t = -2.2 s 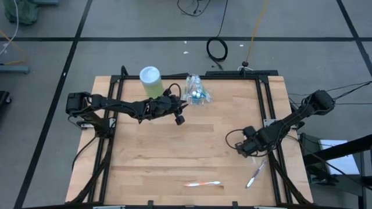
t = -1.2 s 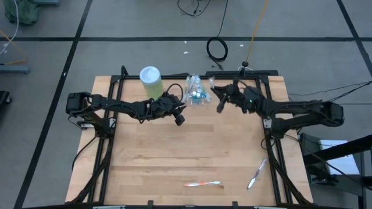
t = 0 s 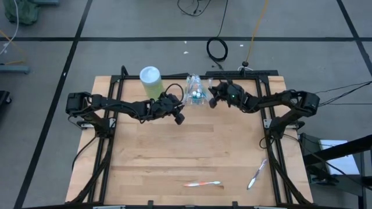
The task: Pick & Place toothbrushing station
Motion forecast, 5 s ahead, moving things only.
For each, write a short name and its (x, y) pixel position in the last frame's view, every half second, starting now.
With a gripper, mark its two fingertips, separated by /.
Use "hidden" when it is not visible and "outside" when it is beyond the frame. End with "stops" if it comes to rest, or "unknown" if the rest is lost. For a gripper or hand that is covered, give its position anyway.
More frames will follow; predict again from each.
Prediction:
orange and white toothbrush: (202, 183) (202, 183) (202, 183) (202, 183) (202, 183) (202, 183) (202, 183) (202, 183) (200, 184) (201, 186) (201, 167)
robot's left gripper: (182, 103)/(184, 106) (182, 103)/(184, 106) (183, 103)/(184, 106) (183, 103)/(185, 105) (183, 102)/(185, 105) (186, 105)/(187, 107) (191, 113)/(191, 116) stops
robot's right gripper: (209, 89)/(210, 88) (206, 95)/(208, 93) (210, 97)/(212, 94) (215, 123)/(217, 120) (219, 145)/(220, 143) (219, 151)/(221, 148) (219, 154)/(220, 150) (210, 172)/(209, 167) (213, 185)/(212, 180) (213, 183)/(212, 181) (210, 176)/(210, 175)

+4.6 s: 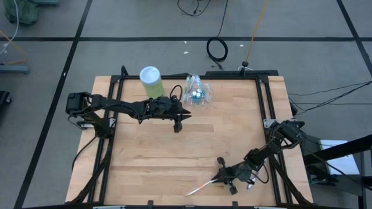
orange and white toothbrush: (202, 187) (201, 162) (200, 137) (201, 127) (201, 127) (200, 127) (200, 127) stops
robot's left gripper: (190, 113)/(191, 116) (190, 113)/(191, 116) (191, 112)/(192, 115) (197, 110)/(197, 113) (199, 117)/(199, 120) (206, 117)/(207, 121) (203, 111)/(204, 114) (202, 106)/(202, 109) (201, 119)/(201, 122) (201, 123)/(201, 125) (201, 122)/(201, 125)
robot's right gripper: (213, 182)/(212, 181) (210, 174)/(210, 173) (208, 133)/(208, 132) (207, 124)/(207, 124) (207, 125)/(206, 125) (205, 125)/(205, 124) (205, 125)/(205, 124) (205, 125)/(205, 124) (205, 125)/(205, 124) (203, 124)/(203, 123) (202, 123)/(202, 122)

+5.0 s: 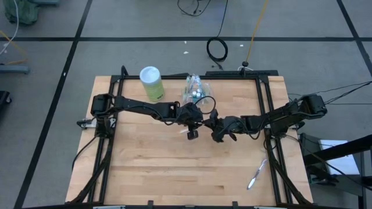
orange and white toothbrush: (197, 127) (197, 126) (196, 122) (196, 107) (195, 90) (194, 84) (192, 86) (192, 88) (190, 90) stops
robot's left gripper: (201, 122)/(201, 125) (200, 123)/(200, 123) (200, 120)/(200, 120) (196, 104)/(196, 104) (197, 79)/(197, 79) (191, 78)/(191, 78) (190, 79)/(190, 79) (191, 87)/(192, 88) (188, 88)/(189, 89) (184, 88)/(185, 89) (184, 88)/(185, 89)

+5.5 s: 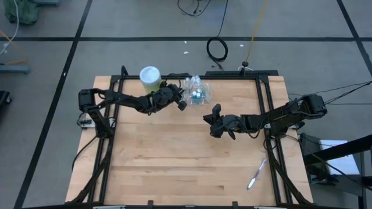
robot's left gripper: (183, 90)/(184, 91) (183, 91)/(185, 94) (179, 96)/(183, 101) (180, 98)/(183, 103) (176, 98)/(180, 104) (173, 95)/(176, 102) (167, 88)/(172, 94) stops
robot's right gripper: (203, 119)/(203, 117) (203, 119)/(203, 117) (203, 119)/(203, 117) (199, 114)/(200, 111) (198, 126)/(198, 124) (198, 147)/(195, 139) (209, 144)/(212, 139) (238, 171)/(244, 170) (255, 172)/(261, 172) (254, 172)/(260, 171) (254, 170)/(256, 170)

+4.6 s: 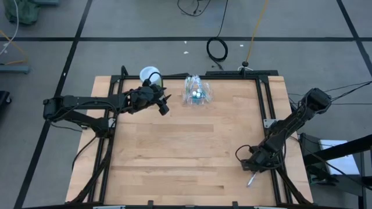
purple and white toothbrush: (256, 172) (255, 172) (234, 157) (222, 113) (214, 90) (209, 82) (207, 84) (204, 90) (204, 92) (205, 94) (206, 96)
robot's left gripper: (167, 88)/(171, 95) (167, 88)/(171, 95) (167, 89)/(171, 95) (169, 94)/(173, 100) (171, 98)/(176, 104) stops
robot's right gripper: (253, 171)/(259, 170) (254, 170)/(254, 170) (232, 157)/(233, 157) (220, 104)/(220, 104) (217, 84)/(217, 84) (210, 81)/(210, 80) (205, 83)/(205, 82) (205, 90)/(206, 90) (207, 93)/(207, 92) (212, 92)/(213, 92) (209, 95)/(211, 92)

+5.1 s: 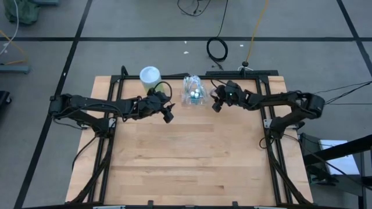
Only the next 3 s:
robot's left gripper: (171, 98)/(175, 104) (157, 91)/(161, 97) (146, 97)/(149, 104) (140, 101)/(142, 108) (142, 104)/(145, 111) stops
robot's right gripper: (210, 95)/(213, 91) (224, 103)/(226, 98) (234, 117)/(233, 111) (236, 120)/(236, 114) (233, 116)/(233, 110) stops

